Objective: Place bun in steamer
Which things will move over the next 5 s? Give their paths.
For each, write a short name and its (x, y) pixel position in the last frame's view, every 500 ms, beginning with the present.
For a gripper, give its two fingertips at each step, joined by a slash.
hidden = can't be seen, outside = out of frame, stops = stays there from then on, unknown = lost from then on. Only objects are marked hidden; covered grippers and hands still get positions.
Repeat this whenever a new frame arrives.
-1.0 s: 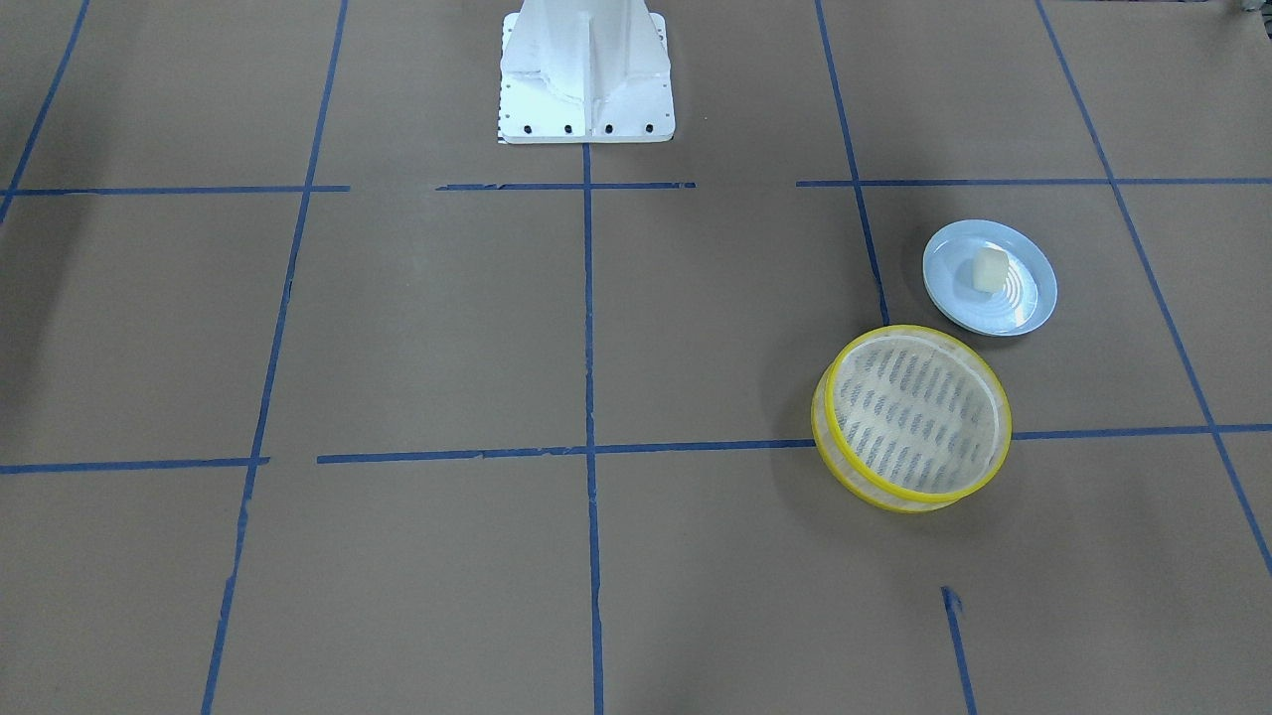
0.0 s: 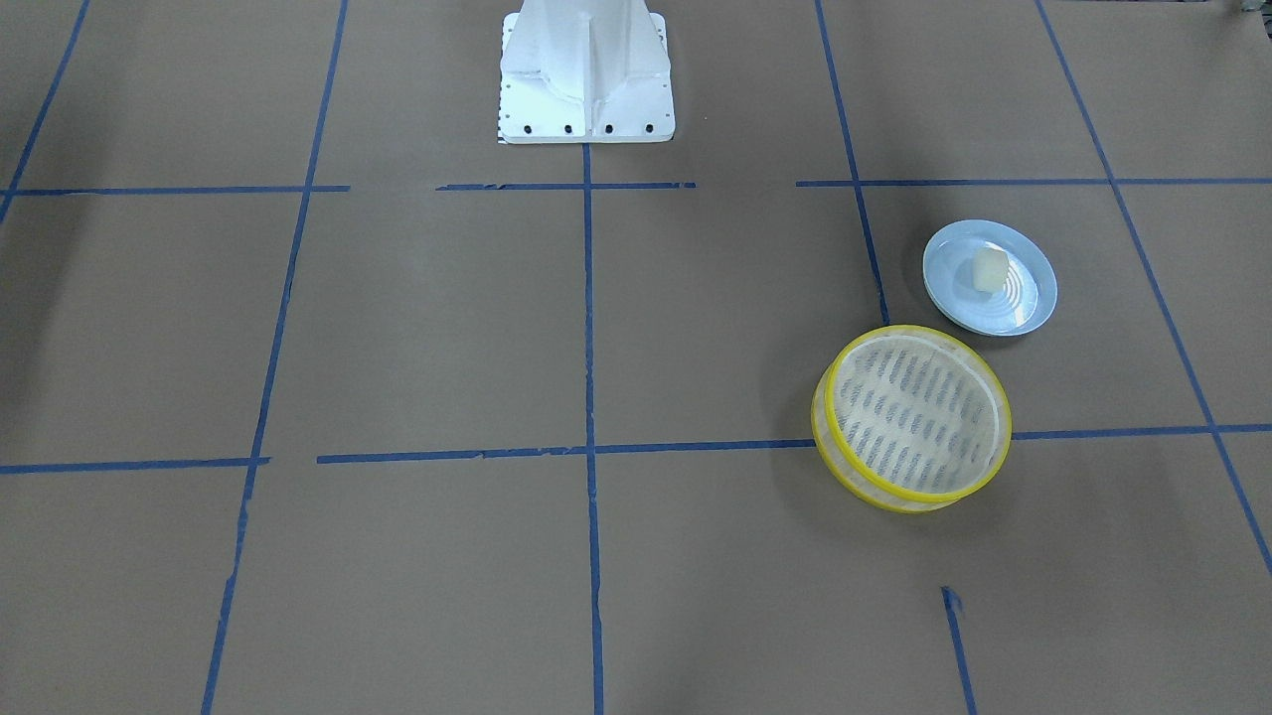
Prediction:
white bun: (988, 270) (988, 270) (988, 270) (989, 272) (991, 274) (989, 291) (983, 333) (976, 375) (972, 399) hidden hidden
robot's left gripper: outside (1191, 335)/(1119, 329) (1056, 291)/(993, 287) (1013, 277)/(953, 276) (1016, 280)/(961, 280) (1002, 282)/(975, 282) (985, 286)/(969, 285) (984, 365)/(966, 367) (959, 402)/(939, 405) (909, 408)/(889, 412) (917, 408)/(879, 415)

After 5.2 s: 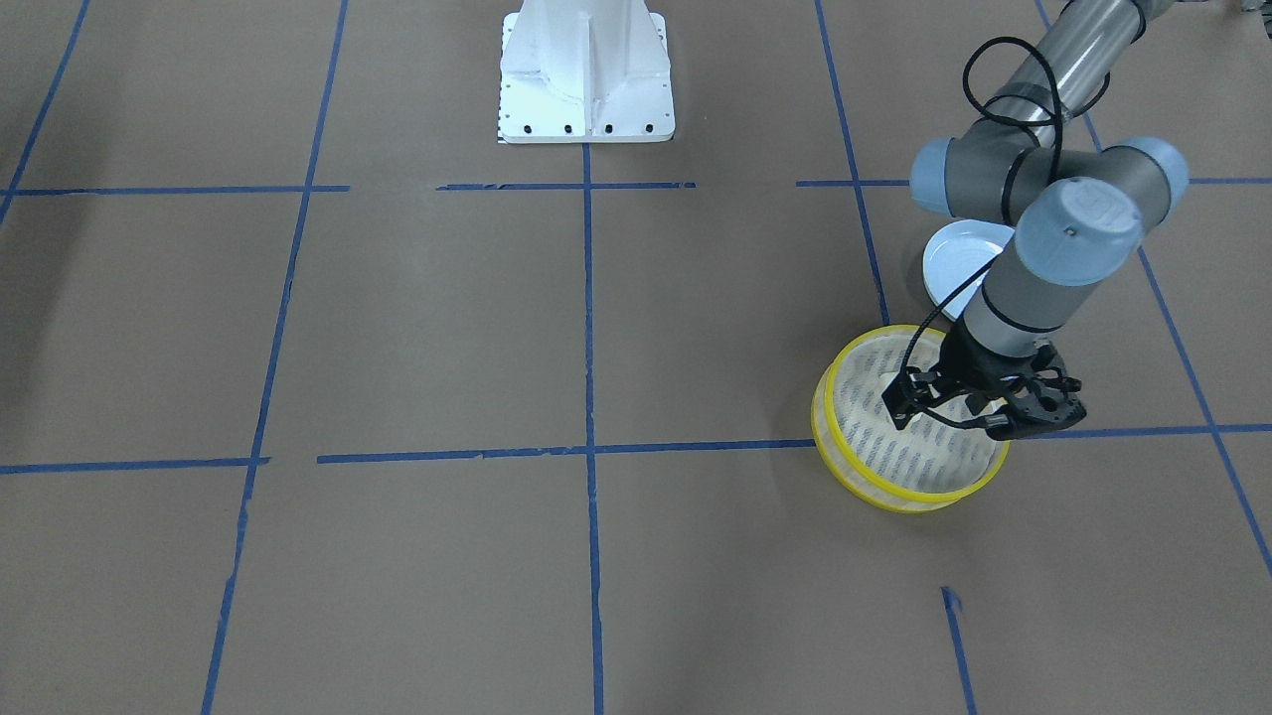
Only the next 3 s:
robot's left gripper: (967, 412)/(899, 424) outside/(1200, 383) outside outside outside stops

